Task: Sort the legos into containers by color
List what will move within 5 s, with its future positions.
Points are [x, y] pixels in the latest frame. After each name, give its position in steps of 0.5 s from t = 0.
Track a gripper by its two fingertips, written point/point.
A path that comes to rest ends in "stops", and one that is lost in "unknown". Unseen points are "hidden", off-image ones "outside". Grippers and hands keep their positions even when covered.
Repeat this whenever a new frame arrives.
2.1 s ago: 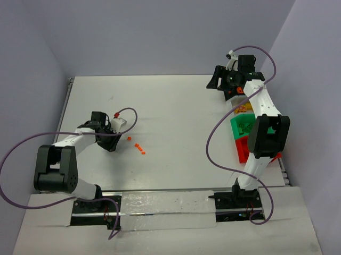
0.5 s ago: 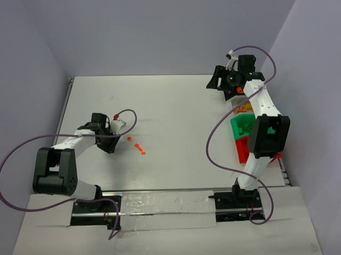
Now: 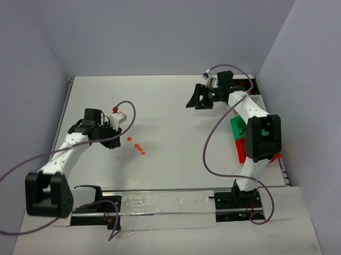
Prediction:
orange lego piece: hidden [128, 136] [131, 137] [132, 137] [141, 132] [181, 110] [221, 87] [235, 83] hidden hidden hidden
robot's left gripper: [117, 143]/[120, 145] [128, 135]/[131, 139] [132, 134]/[134, 139] [134, 134]/[136, 139] [132, 128]/[138, 140] [124, 123]/[138, 134] [123, 121]/[139, 128] [115, 121]/[132, 125] [113, 123]/[128, 127] [117, 132]/[128, 135] [127, 140]/[136, 144]
robot's right gripper: [186, 106]/[195, 108] [152, 121]/[157, 122] [134, 135]/[137, 136] [132, 136]/[133, 136] [133, 136]/[133, 136] [160, 118]/[160, 118] [224, 78]/[225, 78] [237, 79]/[238, 80] [232, 81]/[240, 83] [209, 85]/[217, 87] [199, 98]/[207, 99]

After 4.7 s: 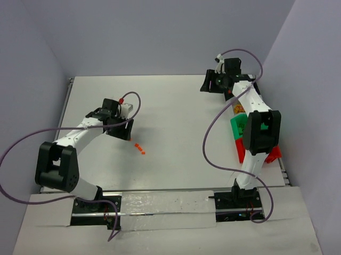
small orange lego brick: [129, 139] [129, 139] [129, 139] [129, 139] [129, 138] [132, 128] [140, 133] [144, 133] hidden hidden [203, 87]
robot's left gripper: [119, 136]/[130, 139] [127, 138]/[136, 141] [127, 138]/[134, 141] [127, 139]/[133, 140] [127, 138]/[130, 138] [132, 125]/[134, 127] [139, 132]/[140, 135] [142, 134]/[143, 137] [143, 134]/[144, 137] [137, 123]/[147, 140] [120, 120]/[135, 127]
robot's right gripper: [201, 90]/[209, 91] [199, 99]/[206, 100] [198, 99]/[206, 100] [198, 100]/[206, 101] [186, 110]/[195, 111] [171, 118]/[177, 121] [149, 123]/[152, 122] [142, 133]/[146, 132] [141, 135]/[143, 135] [145, 135]/[145, 135] [206, 85]/[206, 85]

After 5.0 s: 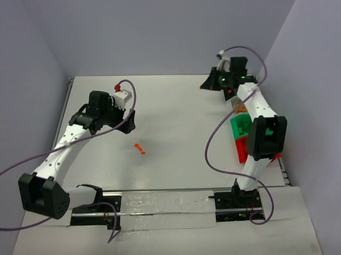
small orange lego brick: [201, 88] [237, 83] [232, 89] stops
robot's left gripper: [121, 119]/[135, 127] [121, 120]/[136, 124] [119, 119]/[135, 123] [98, 116]/[115, 115] [83, 118]/[99, 114] stops
robot's right gripper: [200, 88]/[201, 88] [236, 83]/[236, 83] [233, 85]/[241, 87] [189, 92]/[196, 91] [151, 146]/[156, 141] [143, 152]/[148, 145] [138, 152]/[144, 145] [143, 148]/[144, 147] [174, 122]/[175, 122] [234, 74]/[235, 74] [234, 83]/[241, 83]

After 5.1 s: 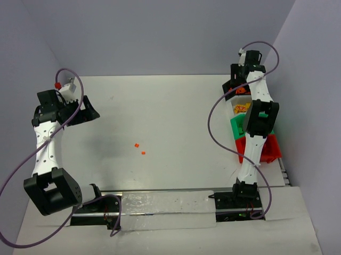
small orange lego brick: [137, 145] [137, 145] [137, 145] hidden hidden hidden [98, 108] [97, 107] [97, 107] [97, 107] hidden
robot's left gripper: [83, 119]/[99, 115] [83, 119]/[99, 114] [81, 116]/[97, 112] [81, 117]/[97, 113] [81, 117]/[97, 113] [81, 117]/[97, 113] [81, 117]/[97, 113] [80, 117]/[94, 114] [81, 112]/[92, 109] [94, 107]/[102, 107] [95, 107]/[101, 108]
robot's right gripper: [232, 83]/[244, 82] [220, 84]/[235, 82] [152, 135]/[162, 125] [138, 150]/[145, 140] [137, 147]/[141, 141] [136, 148]/[138, 144] [141, 146]/[141, 146] [149, 133]/[156, 126] [163, 127]/[173, 120] [172, 122]/[183, 117] [172, 123]/[183, 118]

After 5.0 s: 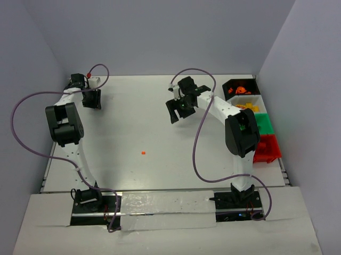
small orange lego brick: hidden [98, 107] hidden [127, 122] [137, 126] [142, 129] [148, 127] [183, 102] hidden [235, 91] [235, 91]
robot's left gripper: [95, 107]/[101, 108] [96, 107]/[99, 107] [101, 109]/[103, 110] [127, 121]/[129, 122] [138, 126]/[139, 129] [142, 129]/[143, 131] [142, 130]/[143, 132] [132, 117]/[144, 132] [131, 112]/[145, 120] [127, 110]/[142, 117] [121, 111]/[136, 117]
robot's right gripper: [172, 123]/[183, 118] [172, 124]/[182, 119] [170, 124]/[181, 120] [154, 125]/[160, 126] [141, 129]/[144, 130] [141, 130]/[143, 130] [143, 131]/[143, 131] [159, 120]/[159, 120] [226, 80]/[227, 80] [235, 84]/[238, 84] [230, 85]/[238, 87]

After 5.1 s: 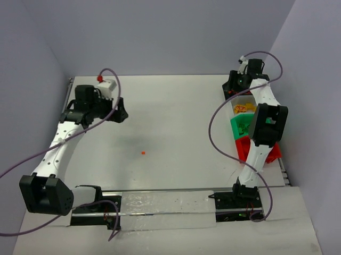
small orange lego brick: [143, 153] [143, 153] hidden hidden hidden hidden hidden hidden [237, 92] [237, 92] hidden
robot's left gripper: [112, 111]/[128, 115] [100, 118]/[113, 117] [96, 115]/[108, 113] [96, 114]/[108, 112] [96, 114]/[108, 112] [96, 114]/[108, 112] [101, 114]/[115, 114] [97, 110]/[113, 110] [97, 110]/[113, 110] [97, 110]/[113, 110] [95, 112]/[112, 113]
robot's right gripper: [224, 90]/[232, 91] [156, 144]/[159, 136] [146, 157]/[148, 149] [145, 158]/[146, 151] [143, 155]/[144, 153] [145, 154]/[145, 153] [191, 98]/[191, 98] [237, 82]/[238, 82] [239, 88]/[240, 88] [234, 87]/[245, 88] [221, 94]/[236, 93]

